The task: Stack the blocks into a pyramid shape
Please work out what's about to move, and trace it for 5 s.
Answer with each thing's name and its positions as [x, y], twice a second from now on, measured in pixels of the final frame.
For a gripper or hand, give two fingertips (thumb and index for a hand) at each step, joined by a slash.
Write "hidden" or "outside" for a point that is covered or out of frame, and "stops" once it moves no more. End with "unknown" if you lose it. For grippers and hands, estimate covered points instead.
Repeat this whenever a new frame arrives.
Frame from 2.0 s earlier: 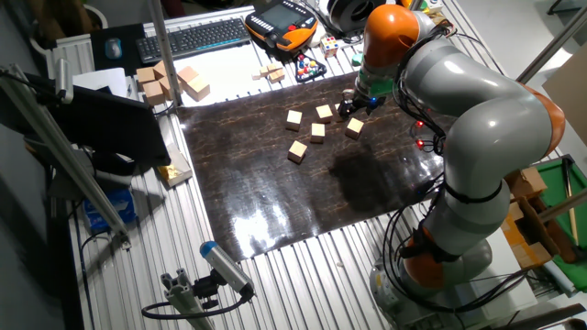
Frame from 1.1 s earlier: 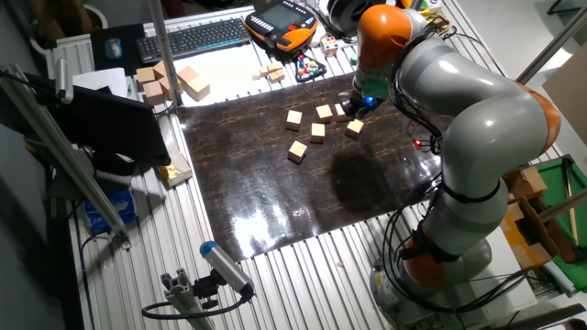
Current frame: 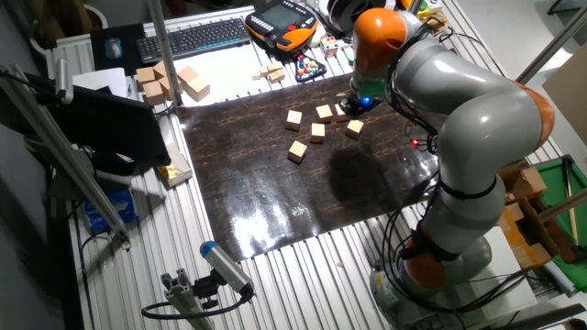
gripper: [353, 117]/[353, 117] [347, 117]/[347, 117] [345, 117]/[345, 117] [340, 117]/[340, 117] [339, 117]/[339, 117] [339, 116]/[339, 116] [339, 116]/[339, 116] [340, 117]/[340, 117] [344, 119]/[344, 119] [348, 121]/[348, 121] [350, 123]/[350, 123]

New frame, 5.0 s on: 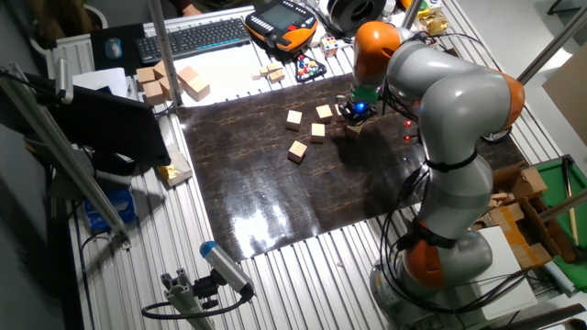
human hand: [200, 13]/[193, 16] [198, 13]/[191, 16] [199, 13]/[191, 16] [200, 13]/[193, 16] [201, 13]/[194, 16] [202, 12]/[195, 16] [204, 12]/[196, 16] [204, 12]/[197, 16] [204, 12]/[197, 16] [209, 11]/[201, 15] [230, 7]/[223, 11]
gripper: [350, 123]/[350, 123] [350, 123]/[350, 123] [350, 123]/[350, 123] [351, 122]/[353, 122] [346, 123]/[360, 126] [341, 121]/[363, 127] [341, 121]/[363, 128] [342, 122]/[363, 129] [342, 124]/[363, 131] [348, 125]/[360, 129] [354, 120]/[366, 126]

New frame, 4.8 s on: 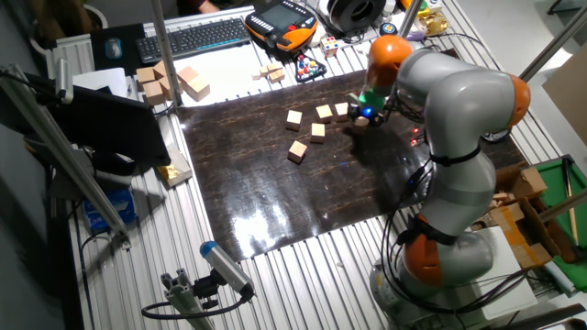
wooden cube: [360, 124] [369, 119] [366, 118] [364, 117] [361, 116] [359, 115] [358, 115] [358, 115] [356, 114] stops
human hand: [218, 9]/[211, 13] [248, 3]/[240, 7] outside outside outside outside outside outside outside outside outside
gripper: [351, 123]/[363, 127] [359, 117]/[371, 124] [360, 115]/[371, 123] [358, 110]/[367, 120] [357, 110]/[364, 120] [354, 108]/[360, 118] [353, 108]/[360, 118] [353, 108]/[359, 118] [353, 108]/[359, 118] [352, 106]/[358, 117] [351, 104]/[356, 115]

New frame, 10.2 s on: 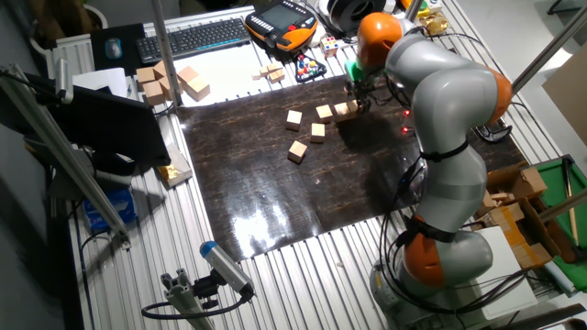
gripper: [346, 94]/[354, 112] [335, 97]/[342, 116] [325, 98]/[332, 117] [322, 99]/[329, 118] [320, 101]/[326, 120] [318, 103]/[325, 121] [319, 108]/[324, 119] [321, 109]/[326, 120] stops

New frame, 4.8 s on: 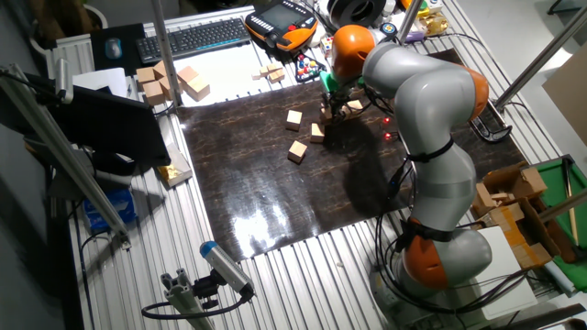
gripper: [324, 110]/[329, 121] [325, 110]/[330, 121] [325, 110]/[330, 121] [325, 110]/[330, 121] [325, 110]/[330, 121] [325, 110]/[330, 121] [325, 109]/[330, 121] [325, 108]/[331, 121] [324, 102]/[333, 119] [320, 102]/[331, 120] [312, 109]/[326, 125]

